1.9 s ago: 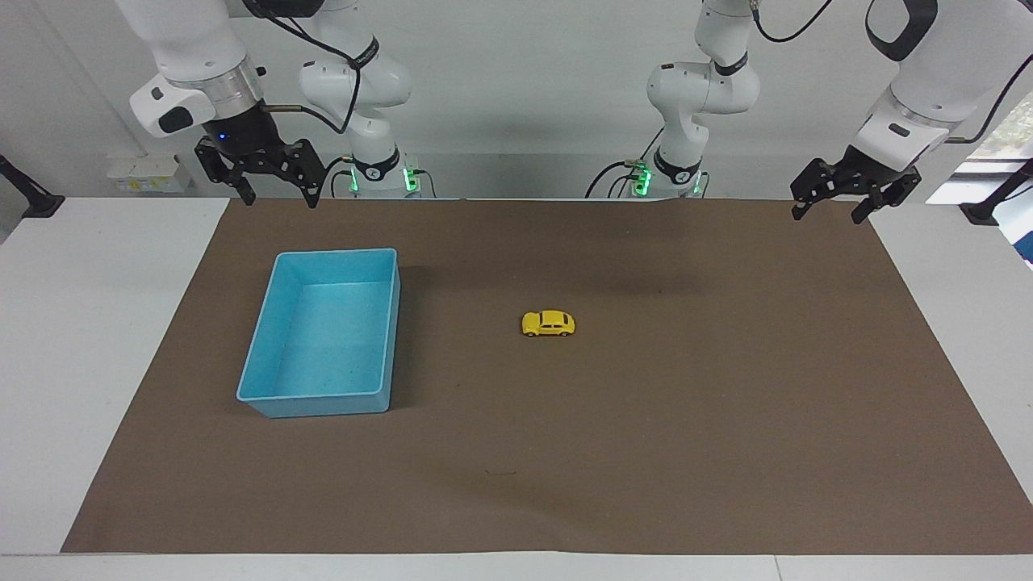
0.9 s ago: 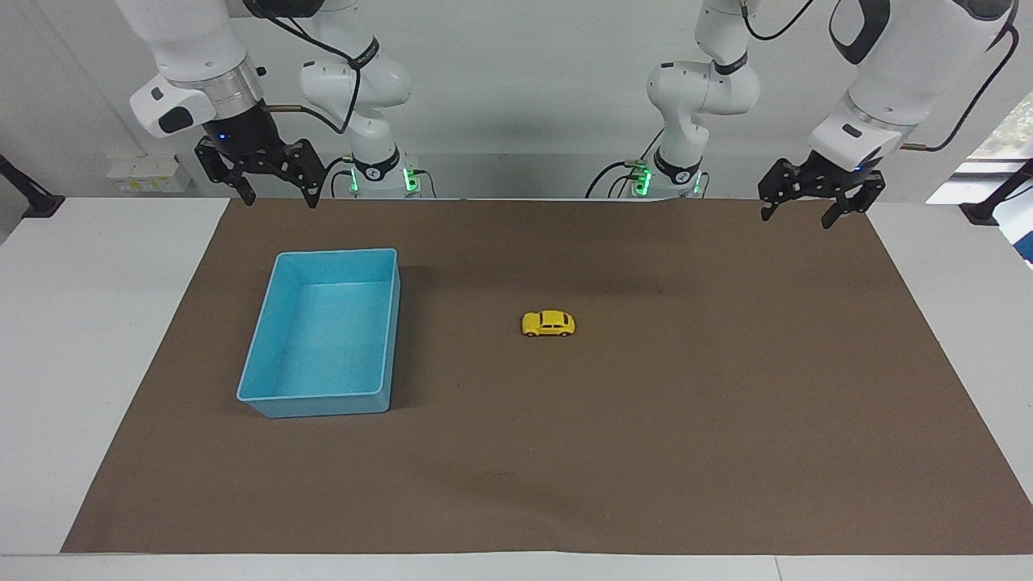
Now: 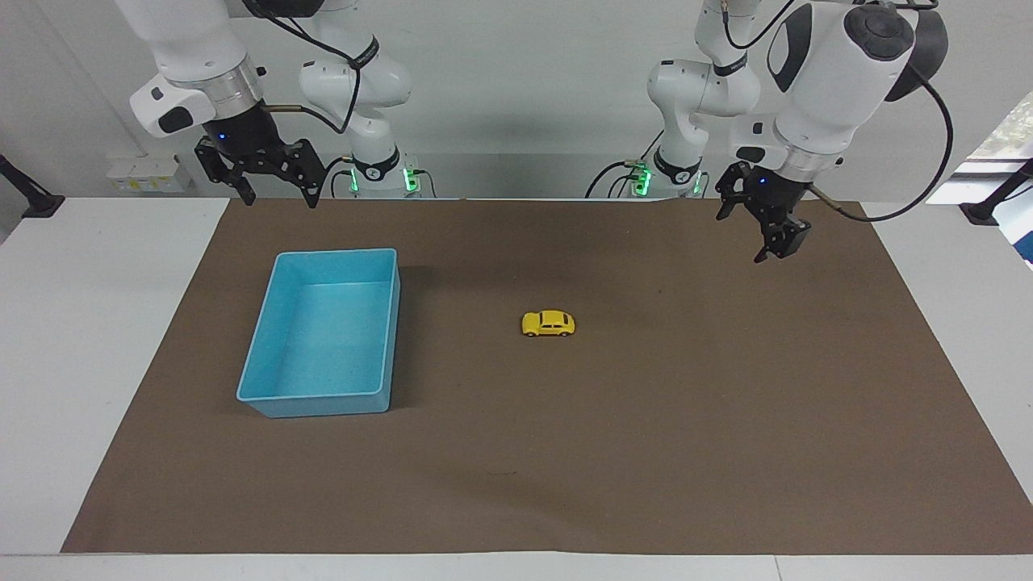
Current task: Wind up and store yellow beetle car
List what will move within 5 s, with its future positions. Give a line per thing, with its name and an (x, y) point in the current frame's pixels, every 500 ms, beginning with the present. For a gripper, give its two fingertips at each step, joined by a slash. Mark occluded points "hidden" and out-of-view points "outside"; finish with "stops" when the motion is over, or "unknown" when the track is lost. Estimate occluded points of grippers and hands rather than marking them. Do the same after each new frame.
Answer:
yellow beetle toy car: (549, 323) (549, 323) (549, 323) (549, 323) (549, 323) (550, 324) (550, 324) (564, 327) (589, 328) (605, 329) (603, 330)
robot's left gripper: (723, 220)/(758, 258) (674, 262)/(696, 302) (611, 291)/(626, 330) (568, 296)/(580, 332) (547, 306)/(554, 337) (548, 317)/(552, 334) (549, 317)/(552, 334) (563, 320)/(566, 337) (588, 321)/(592, 338) (605, 322)/(609, 340) (611, 321)/(616, 340)

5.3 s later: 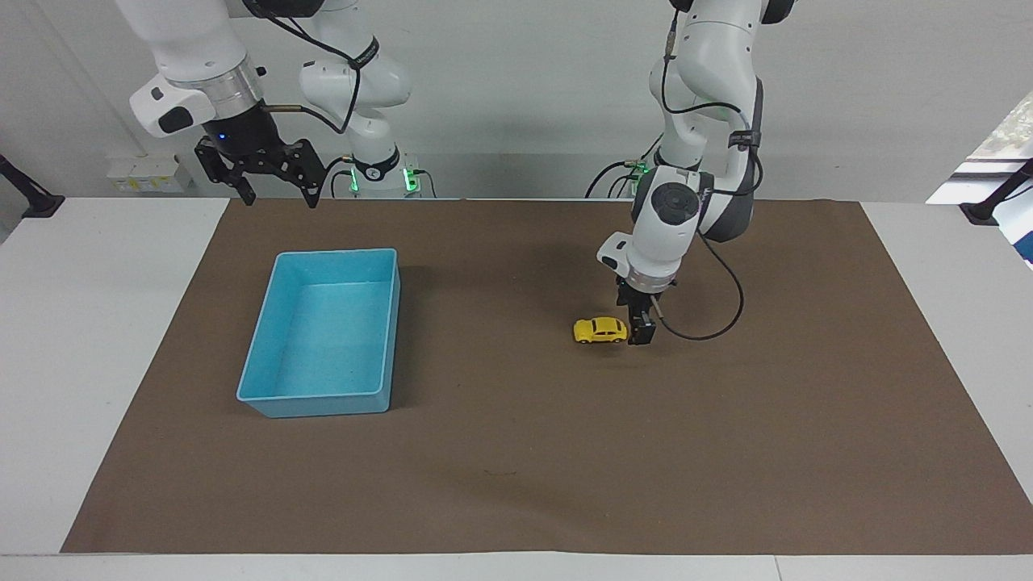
yellow beetle toy car: (600, 331) (509, 335) (426, 341) stops
robot's left gripper: (619, 309)/(629, 341) (643, 296)/(665, 332) (698, 290)/(740, 323) (741, 279)/(799, 292) (825, 265)/(877, 264) (805, 254)/(858, 255) (794, 250)/(847, 253) (795, 244)/(848, 247) (791, 244)/(844, 247) (791, 244)/(845, 247) (808, 236)/(863, 235)
robot's right gripper: (253, 200)/(312, 203) (253, 200)/(312, 203) (253, 200)/(312, 203) (253, 200)/(311, 203) (256, 200)/(316, 201) (273, 208)/(331, 187) (318, 229)/(358, 194) (352, 273)/(375, 232) (391, 300)/(405, 260) (396, 313)/(407, 274) (406, 336)/(416, 299)

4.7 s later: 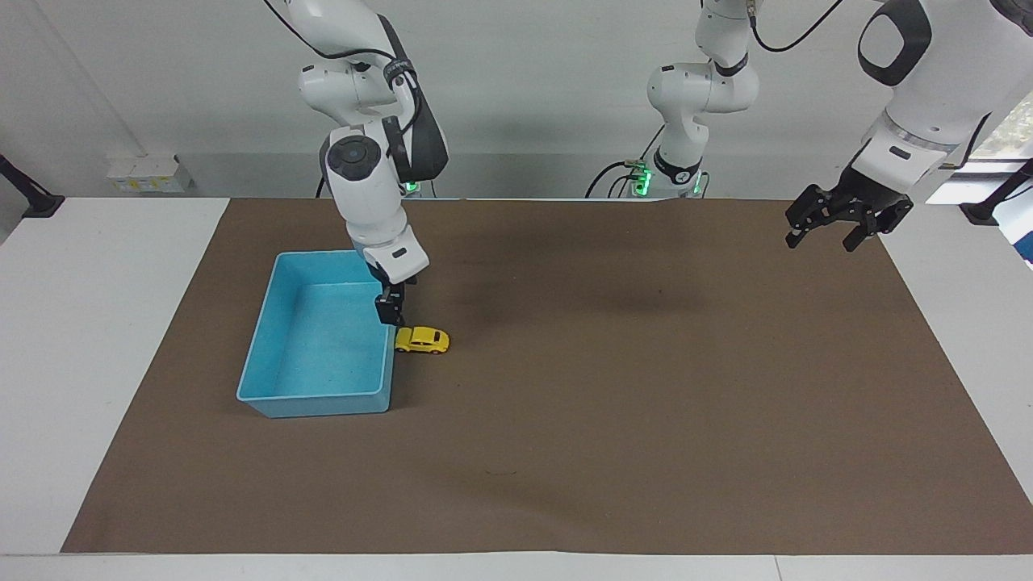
yellow beetle toy car: (421, 341) (421, 341) (421, 340) (422, 339) (431, 341) (436, 323) (405, 305) (349, 308) (331, 318) (341, 326) (342, 326)
robot's left gripper: (792, 244)/(846, 247) (808, 232)/(863, 230) stops
robot's right gripper: (399, 323)/(410, 285) (411, 342)/(420, 305) (417, 350)/(423, 316) (417, 343)/(420, 328) (431, 344)/(433, 329) (437, 329)/(440, 312) (405, 304)/(409, 287) (331, 311)/(334, 293) (324, 324)/(327, 307) (336, 330)/(337, 314) (337, 330)/(339, 315)

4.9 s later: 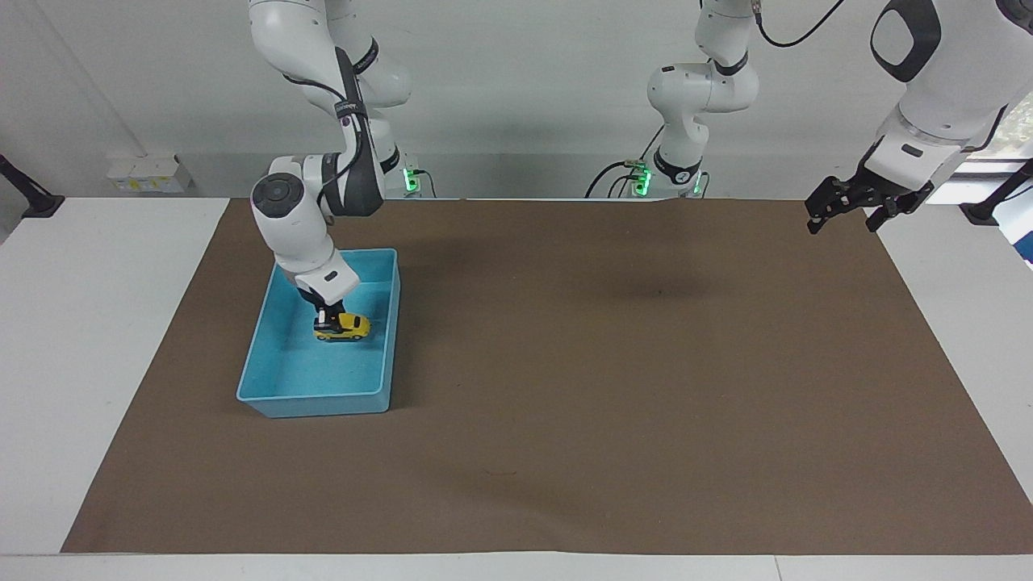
robot's right gripper: (337, 331)/(339, 315) (337, 331)/(339, 315) (337, 331)/(339, 315) (332, 339)/(341, 302) (311, 327)/(329, 287) (296, 320)/(323, 281) (278, 311)/(317, 276) (253, 279)/(306, 250) (249, 252)/(311, 235) (247, 234)/(309, 227) (233, 231)/(295, 225)

